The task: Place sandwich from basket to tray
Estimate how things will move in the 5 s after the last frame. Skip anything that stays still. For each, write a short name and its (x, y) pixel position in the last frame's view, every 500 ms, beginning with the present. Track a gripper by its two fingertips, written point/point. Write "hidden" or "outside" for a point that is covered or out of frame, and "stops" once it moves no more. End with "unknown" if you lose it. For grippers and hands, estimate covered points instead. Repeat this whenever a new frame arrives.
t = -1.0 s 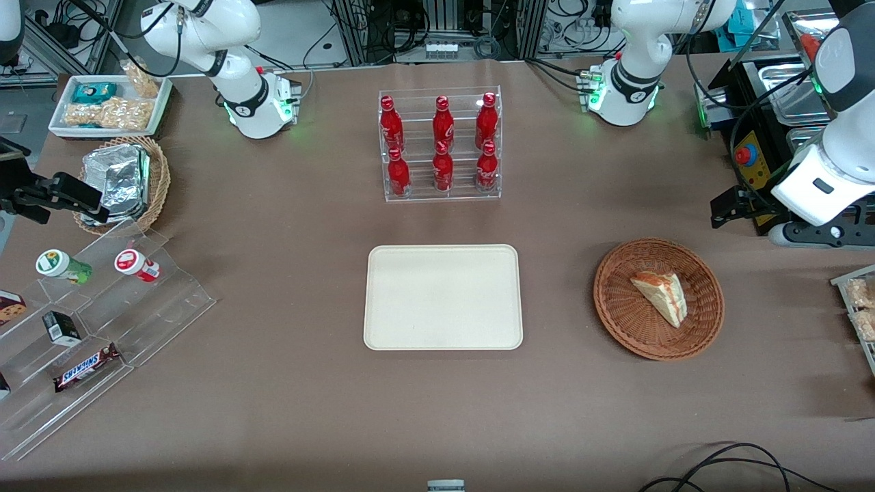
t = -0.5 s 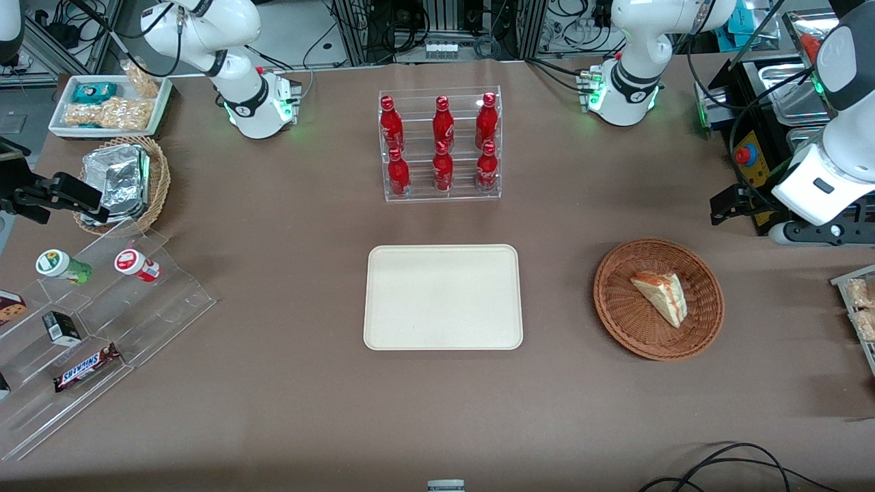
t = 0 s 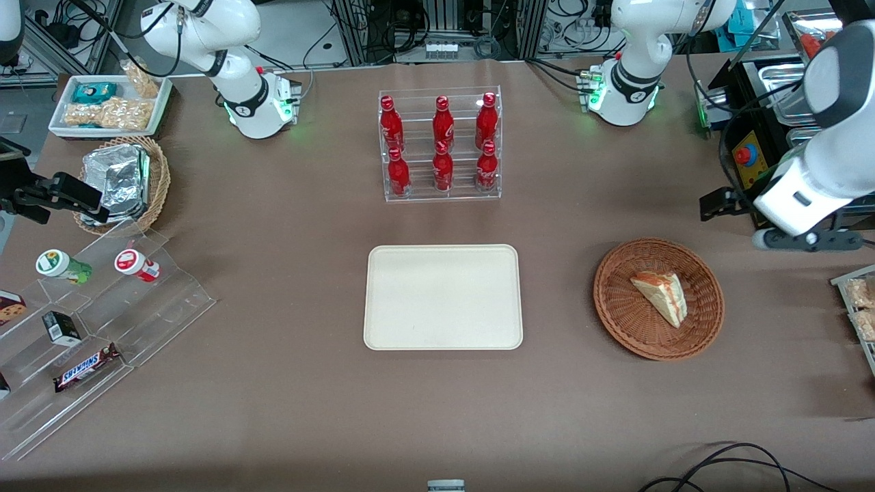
triangular sandwich: (662, 295) (662, 295) (662, 295) (657, 292) (650, 286) (601, 285) (525, 287) (450, 289) (436, 295) (440, 301) (440, 302)
gripper: (705, 216)/(756, 217) (668, 256)/(711, 257) (657, 285)/(688, 265) (653, 297)/(667, 279) (662, 275)/(667, 270) (587, 288)/(592, 286) (494, 288)/(500, 287) (434, 273)/(440, 273) (442, 284)/(447, 283) (435, 287)/(449, 285) (439, 271)/(482, 264)

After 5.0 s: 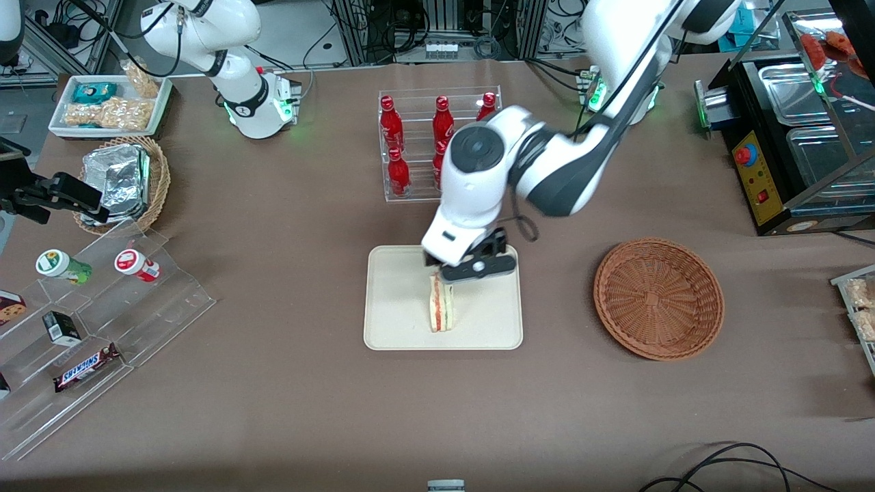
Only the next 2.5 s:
gripper: (443, 269)/(486, 262) (529, 277)/(571, 260) (617, 260)/(661, 244) (654, 221)/(703, 216) (703, 208)/(756, 212) (715, 212)/(770, 216)

